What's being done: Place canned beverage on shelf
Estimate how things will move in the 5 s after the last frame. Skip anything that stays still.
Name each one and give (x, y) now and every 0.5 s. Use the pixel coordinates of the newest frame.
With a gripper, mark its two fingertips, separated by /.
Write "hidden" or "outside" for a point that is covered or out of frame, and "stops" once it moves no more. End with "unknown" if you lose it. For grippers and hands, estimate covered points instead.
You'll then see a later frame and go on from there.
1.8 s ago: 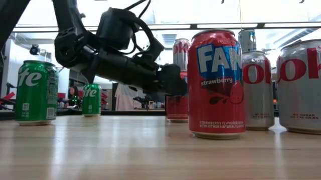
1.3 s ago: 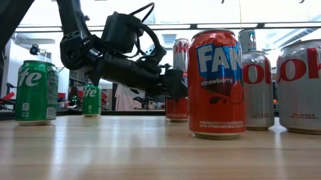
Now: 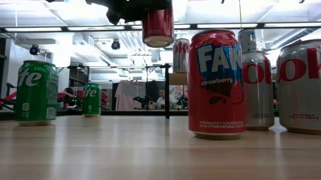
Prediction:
red strawberry Fanta can: (158, 19) (158, 19) (158, 19) (164, 17) (175, 15) (185, 12) (201, 23) (218, 37) hidden hidden hidden
robot's left gripper: (157, 14)/(164, 6) (155, 15)/(164, 8) (156, 14)/(164, 6) (155, 15)/(164, 7) (155, 15)/(166, 3) (143, 4)/outside outside outside outside outside (144, 1)/outside
robot's right gripper: outside outside/(177, 4) outside/(165, 5) outside/(157, 12) outside/(156, 10) outside/(182, 4) (195, 7)/(202, 16) (210, 24)/(221, 30) (214, 34)/(226, 38) (211, 40)/(223, 42) (208, 44)/(220, 46)

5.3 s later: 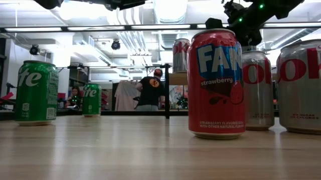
robot's right gripper: (210, 45)/(222, 47) (210, 47)/(223, 48) (209, 50)/(223, 51) (208, 50)/(224, 52) (209, 45)/(224, 47) (205, 32)/(221, 33) (197, 8)/(208, 13) (198, 11)/(205, 13) (201, 18)/(202, 19) (209, 32)/(209, 32) (212, 36)/(212, 36)

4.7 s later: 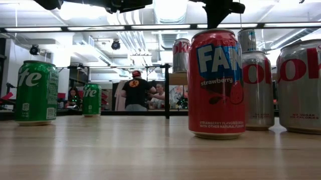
robot's left gripper: (144, 6)/(151, 4) (144, 6)/(151, 3) (144, 6)/(151, 3) (144, 6)/(151, 4) (144, 6)/(151, 4) (144, 6)/(151, 4) (139, 10)/(145, 10) (136, 12)/(137, 13) (134, 7)/(134, 7) stops
robot's right gripper: (210, 33)/(210, 33) (212, 37)/(212, 37) (216, 41)/(216, 41) (217, 40)/(217, 40) (218, 40)/(218, 40) (220, 42)/(220, 42) (217, 40)/(217, 40) (208, 37)/(208, 37) (209, 40)/(209, 40) (212, 42)/(212, 42) (213, 43)/(213, 43)

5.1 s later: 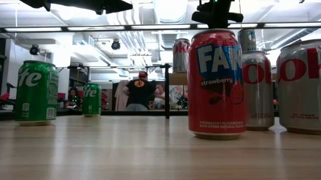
robot's left gripper: (132, 8)/(132, 8) (132, 12)/(132, 12) (131, 15)/(131, 15) (131, 15)/(131, 15) (131, 16)/(131, 16) (131, 15)/(131, 15) (131, 15)/(131, 15) (131, 15)/(131, 15) (131, 16)/(131, 16) (133, 21)/(133, 21) (134, 21)/(134, 21)
robot's right gripper: (213, 43)/(213, 43) (215, 43)/(215, 43) (213, 43)/(213, 43) (215, 45)/(215, 45) (217, 44)/(217, 44) (216, 45)/(216, 45) (219, 46)/(219, 46) (215, 40)/(215, 40) (217, 33)/(217, 33) (223, 25)/(224, 25) (222, 34)/(222, 34)

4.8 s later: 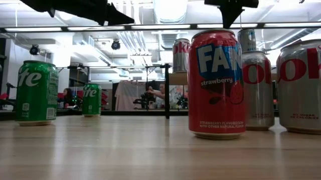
robot's left gripper: (134, 22)/(134, 22) (134, 21)/(134, 21) (134, 21)/(134, 21) (134, 21)/(134, 21) (133, 22)/(133, 22) (132, 23)/(132, 23) (132, 23)/(132, 23) (132, 23)/(132, 23) (133, 22)/(133, 22) (134, 14)/(134, 14) outside
robot's right gripper: (226, 31)/(226, 31) (217, 38)/(217, 38) (219, 44)/(219, 44) (220, 46)/(220, 46) (220, 45)/(220, 45) (218, 41)/(218, 41) (225, 44)/(225, 44) (225, 43)/(225, 43) (203, 25)/(203, 25) outside (214, 5)/(214, 5)

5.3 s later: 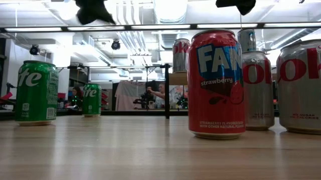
robot's left gripper: (114, 27)/(114, 27) (66, 21)/(66, 21) outside outside outside outside outside outside outside outside outside
robot's right gripper: (217, 3)/(217, 3) (217, 2)/(217, 2) (225, 4)/(225, 4) outside (253, 7)/(253, 7) (265, 12)/(265, 12) outside outside outside stops

